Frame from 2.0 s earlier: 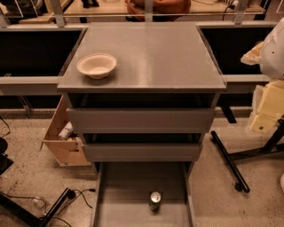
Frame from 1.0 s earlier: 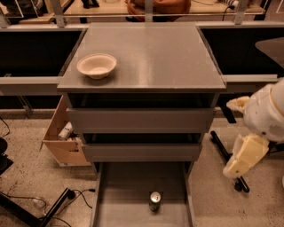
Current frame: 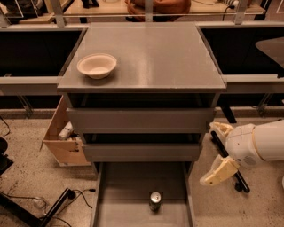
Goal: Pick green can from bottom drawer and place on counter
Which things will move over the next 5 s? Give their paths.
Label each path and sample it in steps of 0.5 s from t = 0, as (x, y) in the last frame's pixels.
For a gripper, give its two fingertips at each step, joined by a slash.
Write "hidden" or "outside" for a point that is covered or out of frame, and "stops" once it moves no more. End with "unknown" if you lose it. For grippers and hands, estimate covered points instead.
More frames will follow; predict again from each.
robot gripper with yellow fingers: (202, 182)/(211, 125) (188, 187)/(198, 133) (176, 193)/(188, 144) (172, 194)/(185, 149) (168, 192)/(183, 151) (168, 196)/(184, 154) (168, 205)/(185, 165) (170, 215)/(183, 175) (169, 216)/(180, 177) (166, 219)/(177, 181) (166, 220)/(175, 182)

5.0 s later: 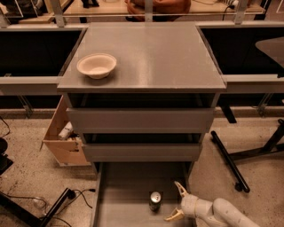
green can: (155, 201) (155, 201) (155, 202) (155, 202) (156, 203) (160, 200) (163, 198) (179, 179) (194, 161) (205, 151) (205, 149)
robot gripper with yellow fingers: (166, 220)/(175, 182) (159, 224)/(169, 187) (154, 219)/(163, 189) (151, 210)/(156, 190) (150, 207)/(154, 191) (154, 204)/(156, 188) (157, 200)/(159, 185) (171, 181)/(173, 166) (185, 162)/(188, 147) (195, 151)/(199, 136) (195, 149)/(199, 134)

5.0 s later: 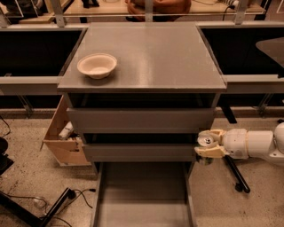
green can: (205, 149) (206, 131) (217, 104) (228, 74) (229, 45) (216, 39) (200, 39) (187, 43) (182, 44) stops
robot gripper with yellow fingers: (195, 149)/(199, 134) (194, 128)/(200, 114) (203, 98)/(210, 87) (213, 66)/(219, 57) (215, 35)/(221, 27) (203, 29)/(210, 23) (190, 29)/(195, 24) (178, 33)/(183, 28) (173, 34)/(178, 29) (172, 35)/(177, 29) (171, 35)/(177, 29)

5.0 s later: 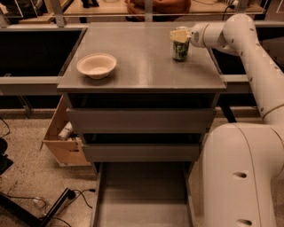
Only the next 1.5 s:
robot gripper with yellow fingers: (171, 35)/(177, 29) (172, 30)/(178, 25) (173, 25)/(179, 21) (173, 22)/(179, 18)

